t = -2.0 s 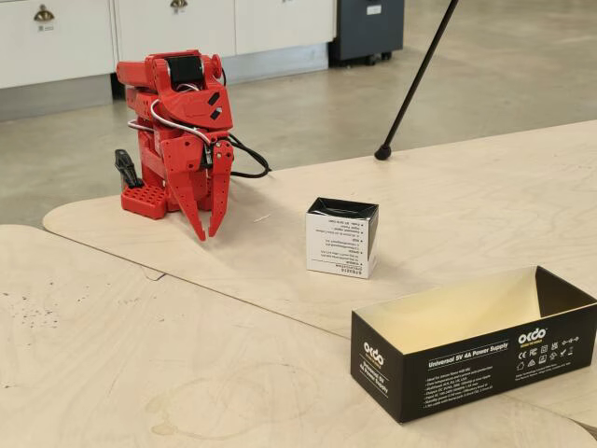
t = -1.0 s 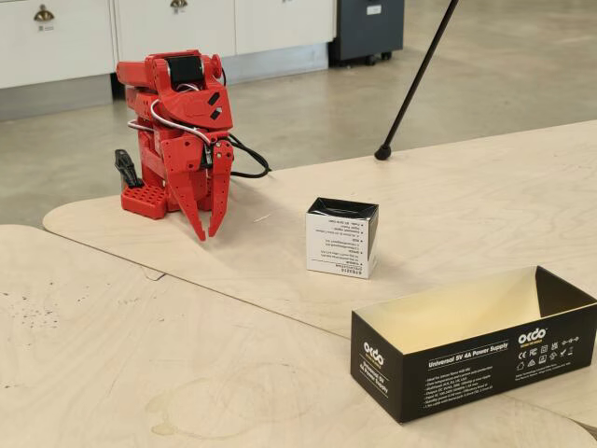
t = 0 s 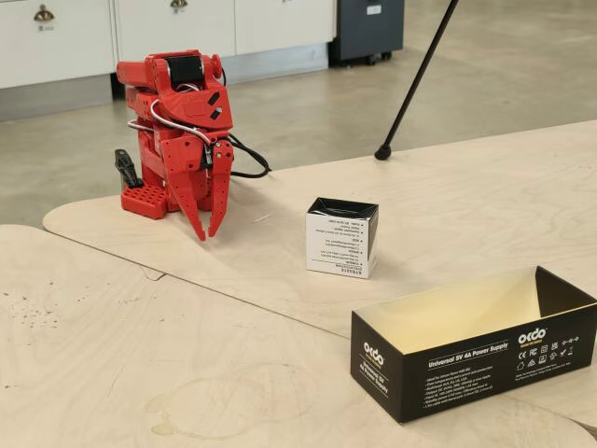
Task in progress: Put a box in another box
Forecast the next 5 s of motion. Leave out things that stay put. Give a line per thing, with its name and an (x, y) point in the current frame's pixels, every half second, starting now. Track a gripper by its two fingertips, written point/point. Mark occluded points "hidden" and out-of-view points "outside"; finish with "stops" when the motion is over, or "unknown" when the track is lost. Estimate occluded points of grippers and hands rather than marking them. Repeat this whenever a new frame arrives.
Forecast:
red robot gripper: (202, 240)/(212, 235) (202, 240)/(212, 235) (205, 202)/(220, 189) (208, 155)/(231, 131) (212, 108)/(242, 74) (260, 121)/(311, 90) (303, 137)/(367, 110) (323, 165)/(372, 141) (342, 192)/(377, 172) (334, 210)/(370, 186) (326, 228)/(363, 200)

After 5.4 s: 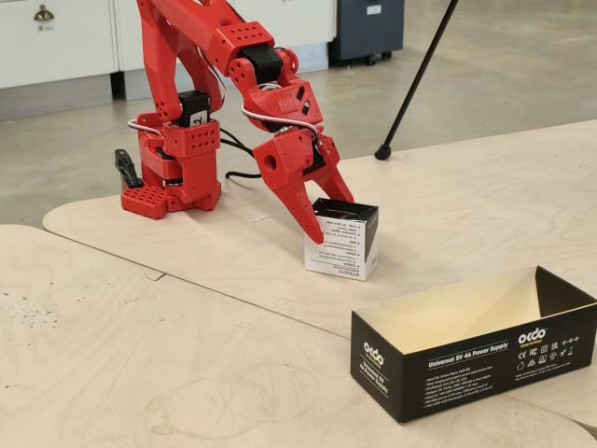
small black and white box: (341, 239) (357, 221) (421, 167) (479, 178) (483, 208) (476, 239) (471, 256) (466, 274) (462, 287) stops
red robot gripper: (320, 243)/(357, 212) (333, 222)/(369, 192) (391, 172)/(437, 148) (446, 177)/(493, 157) (449, 206)/(495, 185) (435, 228)/(482, 207) (399, 203)/(448, 180) (363, 179)/(415, 154) (316, 168)/(361, 146) (237, 209)/(248, 204) (219, 233)/(228, 228)

